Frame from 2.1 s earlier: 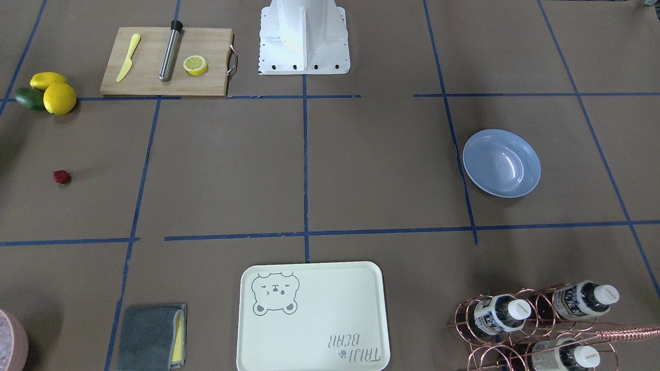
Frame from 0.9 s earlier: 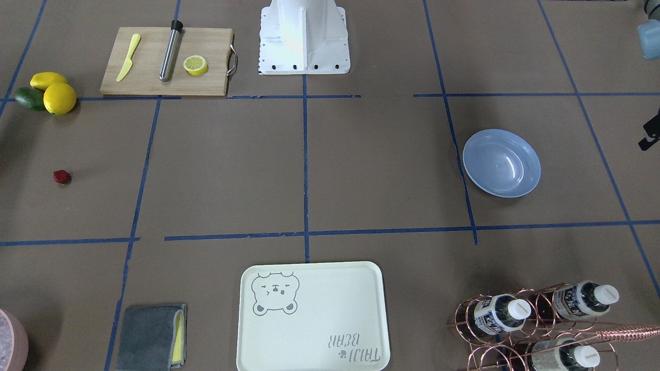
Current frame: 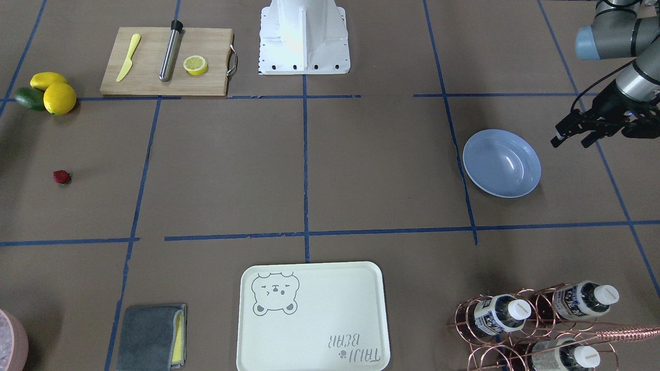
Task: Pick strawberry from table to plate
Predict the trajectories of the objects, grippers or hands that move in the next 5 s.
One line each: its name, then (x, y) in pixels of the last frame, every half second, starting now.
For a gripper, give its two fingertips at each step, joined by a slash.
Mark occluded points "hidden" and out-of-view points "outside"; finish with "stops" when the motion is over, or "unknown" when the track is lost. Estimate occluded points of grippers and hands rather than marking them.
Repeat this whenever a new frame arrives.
light blue plate: (501, 163) (499, 162) (497, 160) (494, 159) (441, 158) (382, 156) (323, 155) (309, 156) stops
robot's left gripper: (569, 148)/(541, 149) (553, 161)/(527, 162) (539, 165)/(529, 165) (531, 157)/(530, 157) (521, 158)/(519, 158) (437, 160)/(436, 160) (356, 141)/(354, 142) (343, 141)/(342, 141) (354, 135)/(341, 139) (392, 132)/(361, 139) (397, 134)/(366, 141)
robot's right gripper: outside outside outside outside outside outside outside (28, 167)/outside (41, 165)/(2, 169) (66, 168)/(27, 172) (73, 175)/(36, 179)

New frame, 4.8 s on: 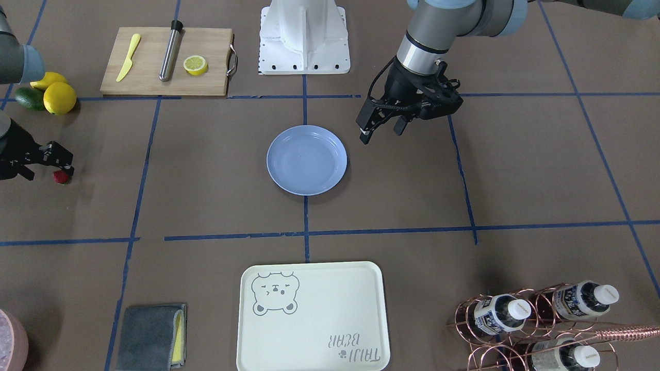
small red strawberry: (62, 177) (62, 177) (62, 177) (66, 173) (72, 167) (75, 164) hidden hidden hidden hidden hidden
robot's left gripper: (396, 133)/(365, 141) (398, 134)/(367, 142) (399, 136)/(368, 144) (398, 136)/(367, 144) (398, 136)/(367, 144) (406, 138)/(374, 145) (453, 152)/(418, 158) (512, 164)/(473, 167) (532, 166)/(492, 170) stops
robot's right gripper: (71, 174)/(34, 179) (75, 176)/(41, 180) (77, 180)/(52, 183) (69, 181)/(56, 182) (73, 173)/(60, 175) (114, 168)/(101, 171) (233, 153)/(219, 156) (301, 154)/(289, 155) (315, 158)/(303, 160) (314, 164)/(302, 165) (313, 165)/(301, 166)

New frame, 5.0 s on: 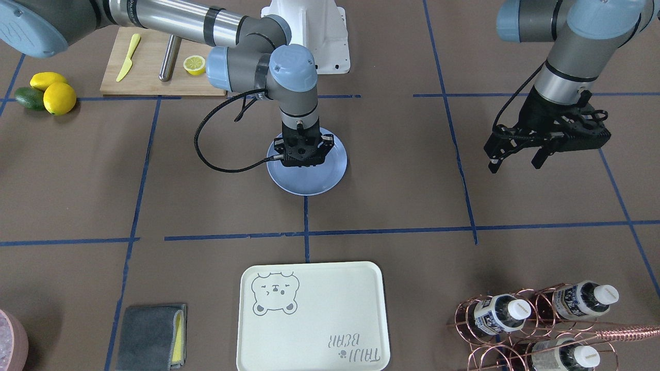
robot's left gripper: (533, 167)/(493, 170) (533, 167)/(493, 170) (533, 167)/(493, 171) (540, 168)/(499, 170) (605, 167)/(557, 167) outside/(641, 153) outside outside outside stops
robot's right gripper: (313, 165)/(301, 166) (314, 167)/(302, 168) (326, 163)/(296, 166) (306, 153)/(269, 155) (212, 160)/(170, 164) (43, 170)/outside outside outside outside outside outside

